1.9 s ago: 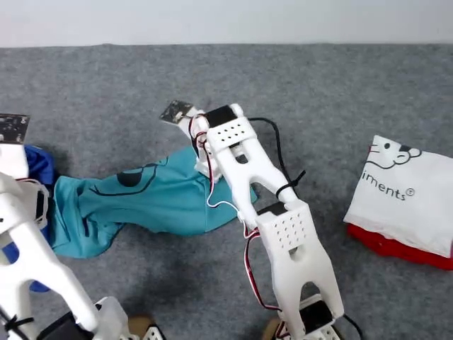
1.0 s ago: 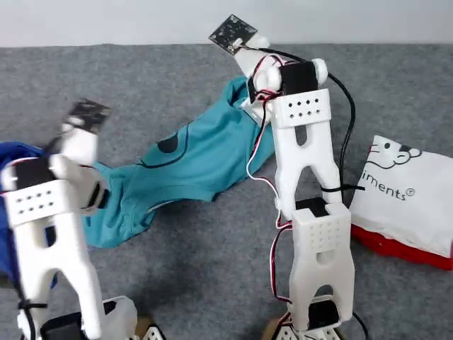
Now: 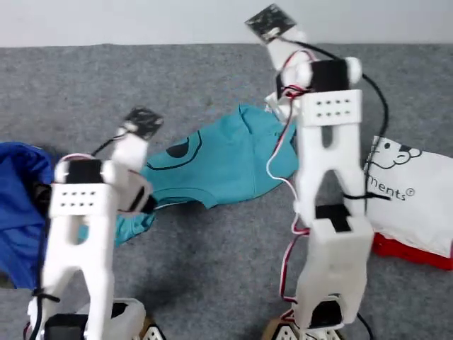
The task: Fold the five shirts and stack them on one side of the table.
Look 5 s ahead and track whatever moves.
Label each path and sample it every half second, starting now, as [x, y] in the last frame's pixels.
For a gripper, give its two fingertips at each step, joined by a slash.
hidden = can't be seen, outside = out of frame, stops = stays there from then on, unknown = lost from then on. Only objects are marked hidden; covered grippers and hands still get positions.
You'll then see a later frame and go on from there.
teal T-shirt: [189, 170] [189, 171] [186, 168] [181, 168] [178, 171] [176, 173] [171, 176] [162, 180] [154, 184] [150, 188] [151, 190]
left gripper: [126, 216]/[151, 211] [191, 196]/[213, 200] [182, 178]/[195, 181] [154, 164]/[166, 170] [161, 175]/[176, 185] [194, 203]/[206, 217] [180, 212]/[191, 225] [127, 204]/[135, 212] [74, 196]/[80, 200] [57, 201]/[62, 203] [64, 209]/[70, 210]
right gripper: [270, 109]/[292, 113] [323, 126]/[343, 127] [342, 133]/[361, 133] [345, 135]/[364, 135] [344, 137]/[363, 137] [342, 142]/[361, 142] [328, 144]/[348, 144] [303, 146]/[324, 145] [278, 147]/[300, 145] [228, 150]/[249, 148] [191, 157]/[205, 154]

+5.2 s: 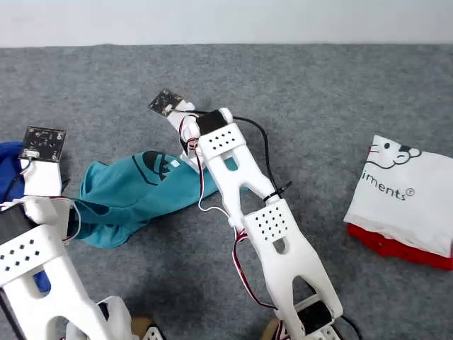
teal T-shirt: [151, 190] [149, 188] [151, 154] [151, 187] [161, 197] [162, 196] [163, 196] [163, 196] [163, 196] [159, 193] [151, 159]
left gripper: [65, 208]/[71, 210] [58, 202]/[64, 203] [40, 149]/[45, 151] [58, 191]/[64, 193] [71, 214]/[77, 216] [73, 218]/[78, 220] [74, 220]/[79, 222] [74, 220]/[79, 222] [74, 220]/[79, 222] [64, 203]/[70, 205] [26, 112]/[32, 113]
right gripper: [188, 160]/[197, 157] [187, 147]/[194, 144] [226, 84]/[233, 80] [219, 156]/[226, 152] [214, 212]/[222, 212] [205, 205]/[219, 211] [197, 202]/[215, 209] [196, 205]/[214, 208] [198, 208]/[216, 212] [205, 193]/[218, 195] [260, 127]/[268, 123]

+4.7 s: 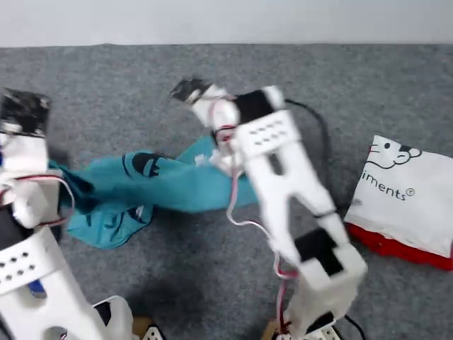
teal T-shirt: [150, 186] [152, 142] [216, 140] [202, 187] [198, 188] [196, 151] [195, 155] [194, 173] [192, 190] stops
left gripper: [46, 169]/[52, 171] [13, 74]/[19, 75] outside [6, 96]/[16, 90] [63, 78]/[67, 71] [98, 26]/[100, 18] [105, 63]/[108, 58] [109, 126]/[112, 124] [113, 188]/[116, 190] [119, 223]/[124, 225] [121, 242]/[126, 244]
right gripper: [214, 162]/[222, 160] [291, 103]/[298, 98] [406, 72]/[423, 61] [361, 104]/[373, 96] [318, 110]/[327, 105] [313, 70]/[321, 66] [311, 95]/[319, 92] [307, 139]/[314, 137] [303, 183]/[310, 182] [302, 193]/[309, 191] [303, 188]/[316, 186]

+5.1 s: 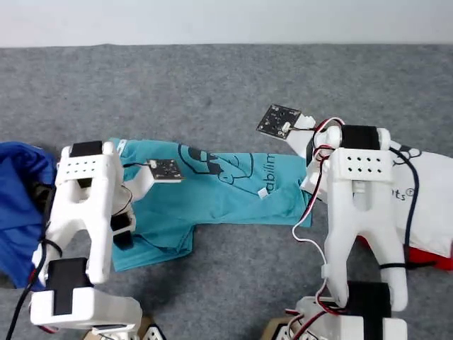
left gripper: [121, 245]/[127, 247] [115, 238]/[130, 246] [115, 204]/[131, 208] [118, 183]/[129, 181] [120, 189]/[127, 188] [121, 184]/[128, 183] [122, 182]/[129, 181] [122, 182]/[129, 181] [120, 174]/[127, 172] [119, 168]/[126, 166] [118, 166]/[125, 164]
right gripper: [303, 186]/[318, 185] [290, 179]/[311, 178] [276, 165]/[298, 166] [266, 150]/[286, 152] [265, 144]/[283, 147] [262, 141]/[279, 145] [267, 165]/[280, 171] [284, 188]/[294, 196] [293, 184]/[301, 192] [288, 175]/[295, 182] [280, 169]/[287, 174]

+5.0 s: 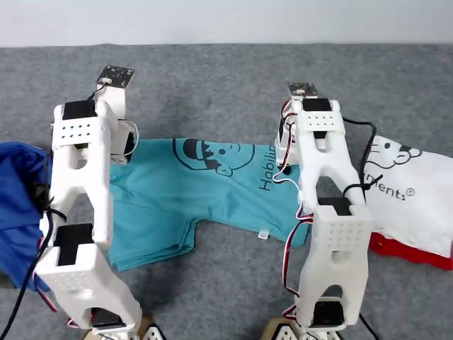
left gripper: [118, 166]/[125, 164] [118, 168]/[126, 166] [119, 169]/[126, 167] [119, 169]/[126, 167] [119, 169]/[126, 167] [121, 170]/[128, 168] [126, 171]/[134, 169] [130, 171]/[138, 169] stops
right gripper: [280, 169]/[287, 174] [284, 166]/[291, 171] [289, 164]/[296, 169] [291, 166]/[298, 171] [291, 161]/[299, 166] [292, 159]/[299, 164] [291, 162]/[298, 168] [290, 164]/[297, 170] [288, 161]/[295, 168] [289, 155]/[296, 162] [288, 160]/[295, 167]

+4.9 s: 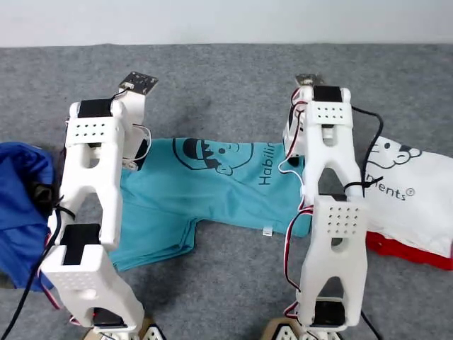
left gripper: [130, 171]/[138, 169] [130, 172]/[138, 170] [130, 174]/[138, 171] [130, 174]/[138, 171] [130, 174]/[138, 171] [130, 174]/[138, 171] [130, 174]/[138, 171] [130, 174]/[138, 171] [132, 159]/[140, 156] [146, 152]/[154, 149] [140, 154]/[148, 153]
right gripper: [287, 159]/[294, 166] [292, 164]/[299, 170] [294, 160]/[302, 165] [297, 150]/[303, 154] [298, 142]/[304, 144] [297, 136]/[303, 138] [296, 134]/[302, 136] [296, 133]/[303, 135] [300, 129]/[309, 132] [291, 140]/[304, 150] [290, 166]/[302, 181]

